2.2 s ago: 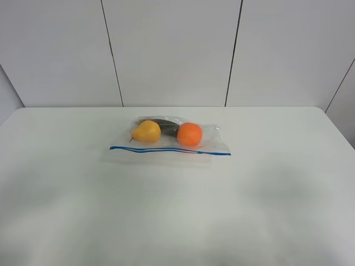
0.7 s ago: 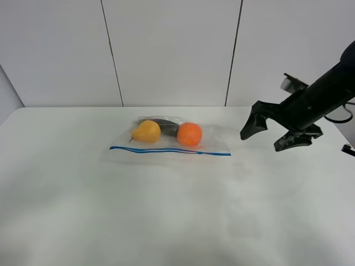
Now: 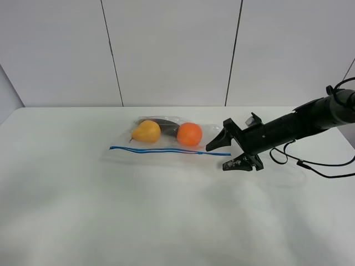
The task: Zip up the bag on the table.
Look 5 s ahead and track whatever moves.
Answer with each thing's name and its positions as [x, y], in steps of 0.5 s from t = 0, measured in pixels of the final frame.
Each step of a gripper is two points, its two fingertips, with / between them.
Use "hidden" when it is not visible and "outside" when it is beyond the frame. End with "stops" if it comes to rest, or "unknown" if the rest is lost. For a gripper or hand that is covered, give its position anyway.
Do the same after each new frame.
left gripper: outside outside outside outside outside outside outside outside outside [98, 99]/[83, 104] [175, 140]/[168, 151]
right gripper: [206, 149]/[223, 168] [209, 149]/[217, 160] [210, 150]/[215, 158] [208, 149]/[212, 155] [206, 146]/[208, 151] [204, 145]/[205, 148] stops

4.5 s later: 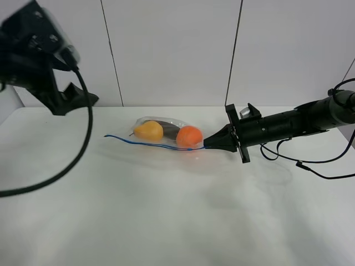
left gripper: [98, 99]/[83, 104] [176, 140]/[168, 151] [184, 143]/[181, 154] [191, 146]/[194, 156] [191, 149]/[192, 151] [191, 149]/[192, 151] [191, 149]/[192, 151] [187, 147]/[188, 149] [169, 139]/[169, 141] [141, 129]/[141, 132] [122, 125]/[122, 127]

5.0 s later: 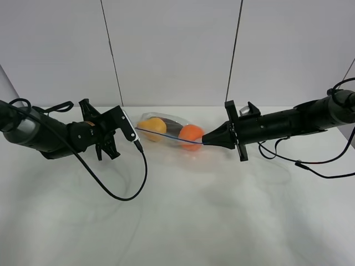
left gripper: [122, 125]/[123, 127] [117, 125]/[118, 128] [106, 122]/[109, 131] [93, 126]/[96, 137] [90, 141]/[65, 145] [82, 156]/[47, 158] [70, 171]/[29, 173] outside outside outside outside
right gripper: [202, 140]/[202, 143] [203, 141]/[203, 144] [203, 141]/[204, 145] [203, 141]/[204, 145] [203, 141]/[204, 145] [203, 141]/[203, 145] [202, 141]/[203, 145] [202, 141]/[202, 145] [202, 141]/[202, 145] [201, 140]/[204, 147] [208, 135]/[221, 151]

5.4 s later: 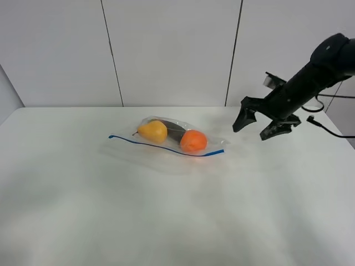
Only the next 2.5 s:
right gripper: [234, 131]/[262, 139] [268, 142]/[305, 141] [288, 169]/[332, 167] [322, 219]/[354, 221] outside outside

